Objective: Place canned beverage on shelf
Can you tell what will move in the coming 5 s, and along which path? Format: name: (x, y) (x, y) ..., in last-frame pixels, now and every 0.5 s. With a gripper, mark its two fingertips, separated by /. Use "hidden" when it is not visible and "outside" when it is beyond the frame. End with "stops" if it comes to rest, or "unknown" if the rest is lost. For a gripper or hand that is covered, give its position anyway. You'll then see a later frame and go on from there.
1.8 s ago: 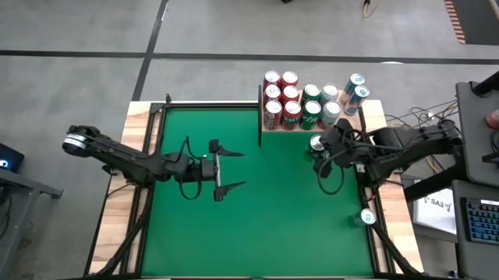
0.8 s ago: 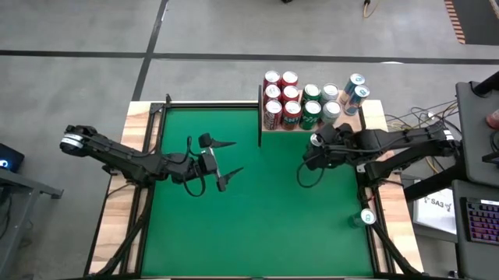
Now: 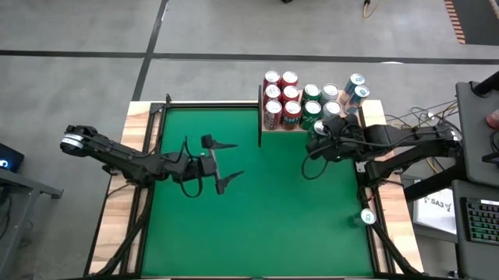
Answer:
green soda can: (317, 134) (310, 136) (311, 133) (312, 130) (311, 128) (310, 126) (310, 126) stops
green soda can: (310, 115) (310, 115) (310, 115) (310, 114) (310, 113) (311, 111) (311, 109) (312, 108) stops
robot's right gripper: (309, 132)/(323, 123) (303, 133)/(317, 124) (304, 132)/(317, 123) (304, 126)/(319, 118) (302, 123)/(317, 116) (302, 121)/(317, 114) (302, 119)/(317, 114) (302, 118)/(318, 112) stops

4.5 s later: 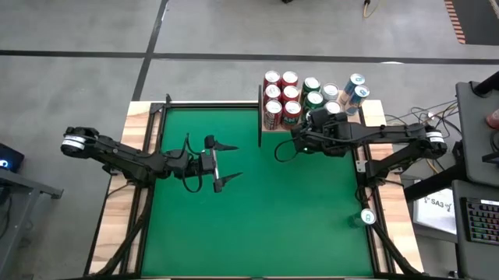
robot's left gripper: (239, 148)/(243, 171) (239, 148)/(243, 171) (239, 148)/(243, 171) (239, 148)/(243, 171) (239, 149)/(243, 171) (269, 151)/(276, 171) (289, 150)/(295, 157) (306, 148)/(307, 149) (307, 137)/(307, 137) (309, 131)/(309, 131) (307, 129)/(307, 129)

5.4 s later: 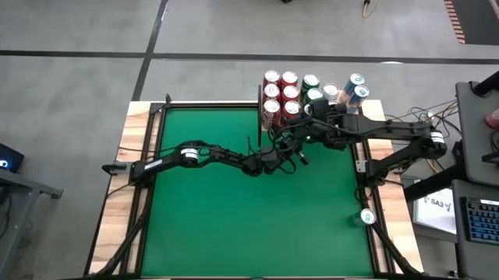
robot's left gripper: (308, 131)/(308, 131) (309, 139)/(309, 139) (306, 137)/(306, 137) (281, 158)/(281, 158) (279, 131)/(279, 131) (286, 113)/(286, 113) (296, 109)/(296, 109) (298, 105)/(298, 105) (298, 109)/(298, 109) (302, 107)/(302, 107) (308, 110)/(308, 110)
robot's right gripper: (299, 108)/(317, 104) (295, 110)/(311, 100) (302, 110)/(315, 96) (304, 104)/(315, 93) (314, 109)/(315, 108) (316, 106)/(316, 106) (321, 114)/(322, 114) (321, 115)/(321, 115) (315, 109)/(315, 109) stops

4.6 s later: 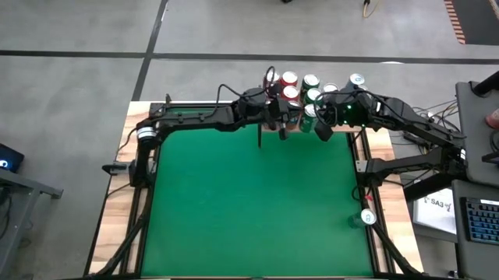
robot's left gripper: (304, 109)/(304, 109) (309, 109)/(309, 109) (308, 111)/(308, 111) (308, 112)/(308, 112) (308, 114)/(308, 114) (308, 112)/(308, 112) (300, 107)/(300, 107) (276, 108)/(276, 108) (253, 118)/(253, 118) (243, 124)/(243, 124) (242, 123)/(242, 123)
robot's right gripper: (317, 112)/(317, 112) (317, 112)/(317, 112) (314, 114)/(315, 114) (314, 115)/(315, 115) (316, 113)/(316, 113) (315, 109)/(316, 109) (307, 109)/(307, 109) (306, 110)/(306, 110) (310, 112)/(310, 112) (313, 120)/(314, 119) (318, 115)/(318, 115)

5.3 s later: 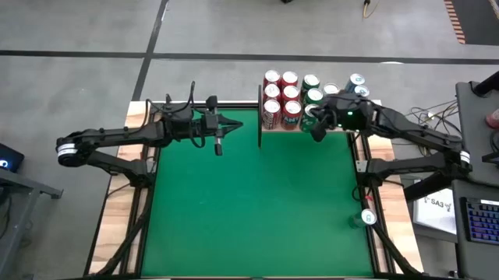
robot's left gripper: (243, 124)/(243, 124) (243, 124)/(243, 124) (243, 125)/(243, 125) (241, 134)/(241, 134) stops
robot's right gripper: (310, 110)/(310, 110) (306, 112)/(307, 112) (311, 111)/(311, 111) (317, 126)/(317, 126) (317, 120)/(317, 120) (310, 112)/(310, 111) (304, 108)/(304, 108) (307, 108)/(307, 107) (306, 111)/(306, 111) (313, 119)/(313, 119) (311, 117)/(311, 117)

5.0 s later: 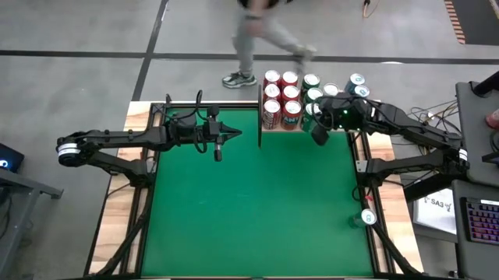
robot's right gripper: (311, 117)/(311, 117) (305, 107)/(306, 107) (305, 113)/(305, 113) (307, 116)/(307, 116) (311, 117)/(311, 117) (311, 116)/(312, 116) (312, 118)/(312, 118) (319, 117)/(319, 117) (320, 115)/(320, 115) (311, 106)/(311, 105) (307, 109)/(308, 108)

